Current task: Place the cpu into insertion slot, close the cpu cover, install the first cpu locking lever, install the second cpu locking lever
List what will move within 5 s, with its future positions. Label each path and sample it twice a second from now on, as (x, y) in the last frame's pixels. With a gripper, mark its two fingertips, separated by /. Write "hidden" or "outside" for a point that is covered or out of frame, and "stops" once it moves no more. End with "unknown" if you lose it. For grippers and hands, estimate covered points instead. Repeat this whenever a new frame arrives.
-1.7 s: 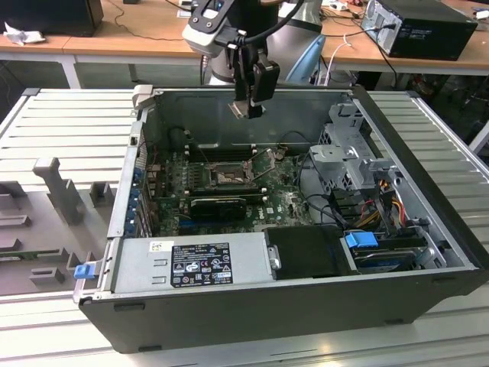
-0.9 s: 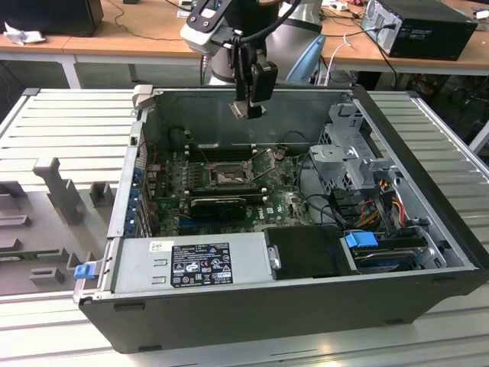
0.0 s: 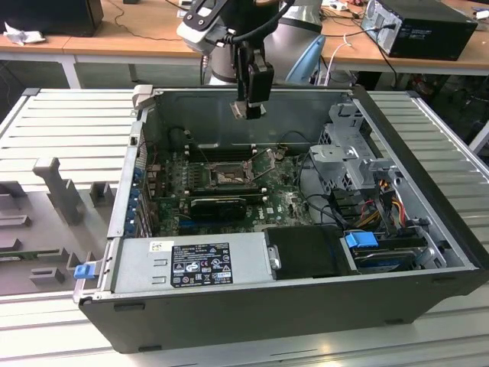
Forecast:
square silver CPU chip: (248, 109) (248, 110) (248, 110) (249, 111) (249, 112) (249, 113) (249, 114) (249, 115) (249, 116) (249, 118) (248, 120)
gripper: (252, 119)/(245, 104) (252, 119)/(246, 104) (251, 120)/(247, 104) (251, 120)/(247, 104) (250, 121)/(249, 105) (250, 123)/(249, 107) (250, 125)/(248, 109) (250, 126)/(248, 110) (250, 127)/(248, 111) stops

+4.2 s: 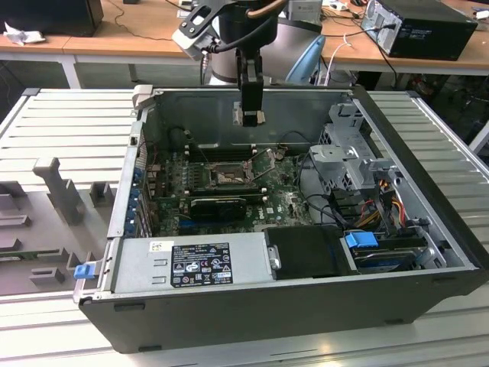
square silver CPU chip: (249, 116) (249, 119) (248, 121) (248, 123) (248, 125) (247, 129) (246, 132) (246, 136) (245, 140) (244, 144) (243, 147)
gripper: (250, 127)/(248, 111) (249, 129)/(247, 112) (249, 130)/(247, 114) (249, 133)/(247, 116) (248, 136)/(246, 119) (248, 139)/(246, 122) (247, 142)/(245, 125) (246, 146)/(244, 129) (246, 150)/(243, 133) (245, 153)/(243, 137) (244, 157)/(241, 141)

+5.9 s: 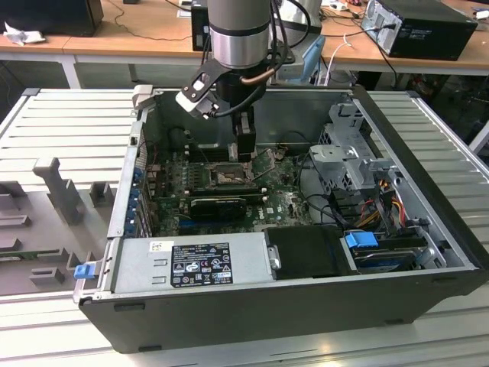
square silver CPU chip: (242, 153) (242, 154) (242, 155) (241, 158) (238, 161) (237, 166) (235, 168) (233, 169) (232, 170) stops
gripper: (244, 162)/(241, 145) (244, 164)/(241, 147) (244, 165)/(241, 148) (243, 167)/(241, 151) (240, 171)/(238, 154) (238, 175)/(236, 159) (236, 177)/(234, 161) (234, 178)/(231, 162) (232, 179)/(229, 163) stops

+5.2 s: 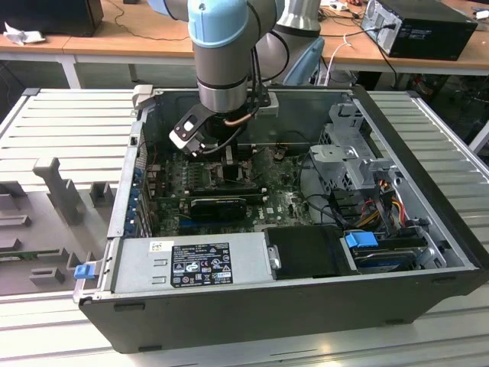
gripper: (231, 183)/(229, 167) (230, 184)/(229, 169) (231, 185)/(228, 167) (231, 182)/(229, 164) (231, 176)/(229, 165) (230, 169)/(230, 169) (230, 167)/(230, 167) (230, 165)/(230, 165) (236, 165)/(236, 165) (239, 164)/(239, 164) (239, 158)/(239, 158)

